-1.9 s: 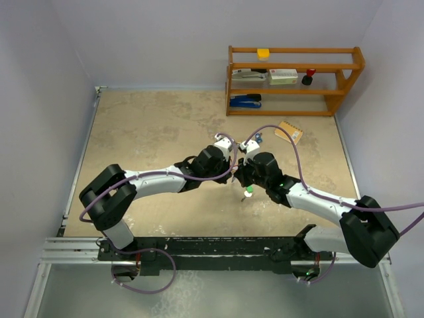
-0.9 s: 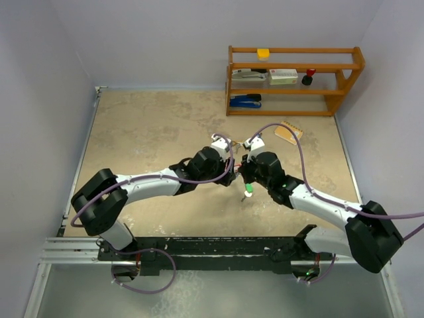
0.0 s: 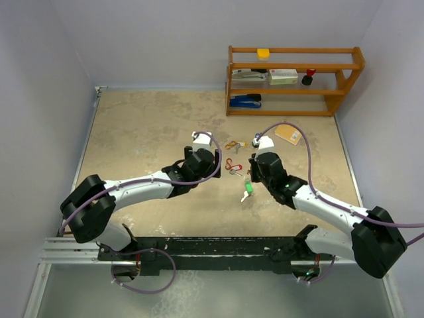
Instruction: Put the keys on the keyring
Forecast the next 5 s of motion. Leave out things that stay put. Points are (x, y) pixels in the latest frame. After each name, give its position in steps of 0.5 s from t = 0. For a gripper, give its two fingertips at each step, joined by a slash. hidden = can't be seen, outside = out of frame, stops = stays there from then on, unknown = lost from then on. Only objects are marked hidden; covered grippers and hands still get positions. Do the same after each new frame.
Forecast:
key with blue tag: (250, 174) (228, 166) (216, 165) (217, 169) stops
orange carabiner keyring: (248, 173) (227, 164) (215, 164) stops
robot's left gripper: (200, 162)/(218, 164) (179, 161)/(198, 158) (172, 164)/(191, 161) (171, 171)/(190, 168) (171, 176)/(187, 174) (175, 174)/(186, 172) (181, 172)/(182, 172) (187, 165)/(189, 165) (194, 164)/(195, 164) stops
robot's right gripper: (251, 167)/(251, 167) (229, 159)/(229, 159) (213, 159)/(218, 157) (214, 154)/(226, 148) (225, 159)/(237, 154) (229, 163)/(242, 158) (235, 169)/(248, 164) (243, 182)/(256, 179) (251, 192)/(258, 191) stops

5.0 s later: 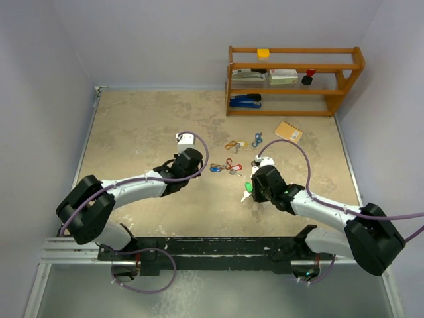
key with green tag: (248, 191) (247, 191) (247, 188) (242, 182) (238, 179) (238, 179) (237, 178) (236, 178) (235, 178) (234, 177) (232, 175)
blue carabiner keyring: hidden hidden hidden hidden (222, 168) (229, 172) (232, 172) (234, 172) (235, 172) hidden hidden
robot's left gripper: (194, 165)/(195, 165) (193, 165)/(195, 165) (194, 164)/(195, 164) (210, 162)/(211, 162) (222, 166)/(223, 167) (227, 169)/(228, 170) (230, 171)/(231, 172) (232, 171)/(234, 172) (233, 172)/(234, 172) (234, 170)/(235, 170) (233, 168)/(234, 168)
robot's right gripper: (252, 193)/(255, 193) (252, 192)/(253, 191) (253, 187)/(253, 187) (244, 178)/(244, 178) (239, 175)/(239, 175) (238, 174)/(238, 174) (238, 173)/(238, 173) (237, 173)/(237, 173) (235, 174)/(235, 174) (233, 176)/(233, 176) (230, 177)/(233, 175)

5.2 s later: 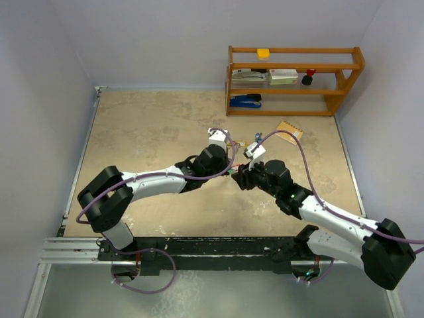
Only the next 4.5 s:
key with green tag: (231, 172) (206, 159) hidden (203, 150) stops
robot's left gripper: (228, 162)/(229, 162) (208, 145)/(209, 145) (205, 139)/(206, 139) (205, 137)/(206, 136) (200, 135)/(209, 134) (191, 133)/(206, 130) (166, 110)/(184, 103) (150, 118)/(168, 108) (147, 118)/(166, 107) (146, 118)/(165, 107)
robot's right gripper: (232, 175)/(239, 169) (240, 169)/(257, 162) (241, 172)/(259, 165) (243, 171)/(261, 164) (243, 171)/(261, 164) (242, 172)/(261, 165) (248, 165)/(271, 163) (242, 150)/(265, 150) (234, 124)/(257, 128) (231, 136)/(252, 137)

